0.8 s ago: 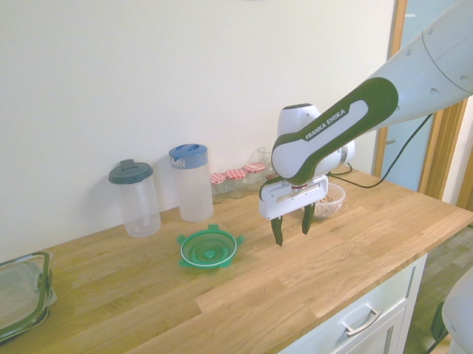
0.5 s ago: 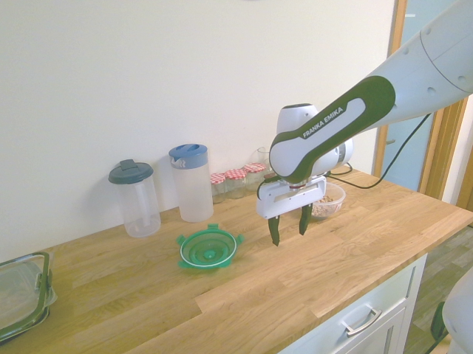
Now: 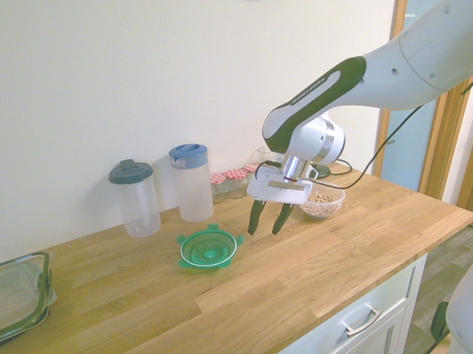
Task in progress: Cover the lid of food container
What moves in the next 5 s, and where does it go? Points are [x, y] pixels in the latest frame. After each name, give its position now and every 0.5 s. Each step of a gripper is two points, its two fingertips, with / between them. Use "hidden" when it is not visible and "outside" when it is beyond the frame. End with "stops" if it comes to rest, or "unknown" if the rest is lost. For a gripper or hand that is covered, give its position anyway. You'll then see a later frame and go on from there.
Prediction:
round green container lid: [209, 249] [208, 249] [204, 251] [198, 253] [197, 253] [197, 252] [196, 252] [222, 228] [249, 203] [276, 178] [304, 151]
robot gripper: [251, 235]/[274, 235] [228, 236]/[246, 243] [219, 238]/[236, 248] [210, 241]/[227, 253] [209, 244]/[224, 254] [209, 248]/[220, 255] [208, 251]/[217, 256] [235, 223]/[241, 225] [261, 194]/[266, 194] [286, 166]/[290, 163] [309, 138]/[313, 134]

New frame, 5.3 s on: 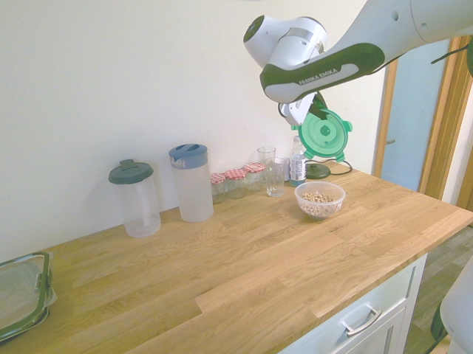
round green container lid: [323, 133] [326, 145] [328, 157] [329, 167] [325, 171] [322, 175] [320, 179] [321, 182] [320, 185] [319, 189] [319, 192]
robot gripper: [324, 119]/[327, 114] [325, 137]/[327, 132] [325, 155]/[327, 150] [324, 168]/[326, 163] [320, 172]/[322, 167] [317, 176]/[319, 171] [314, 181]/[318, 172] [314, 187]/[320, 172] [305, 191]/[316, 173] [290, 195]/[305, 176] [274, 198]/[294, 178]

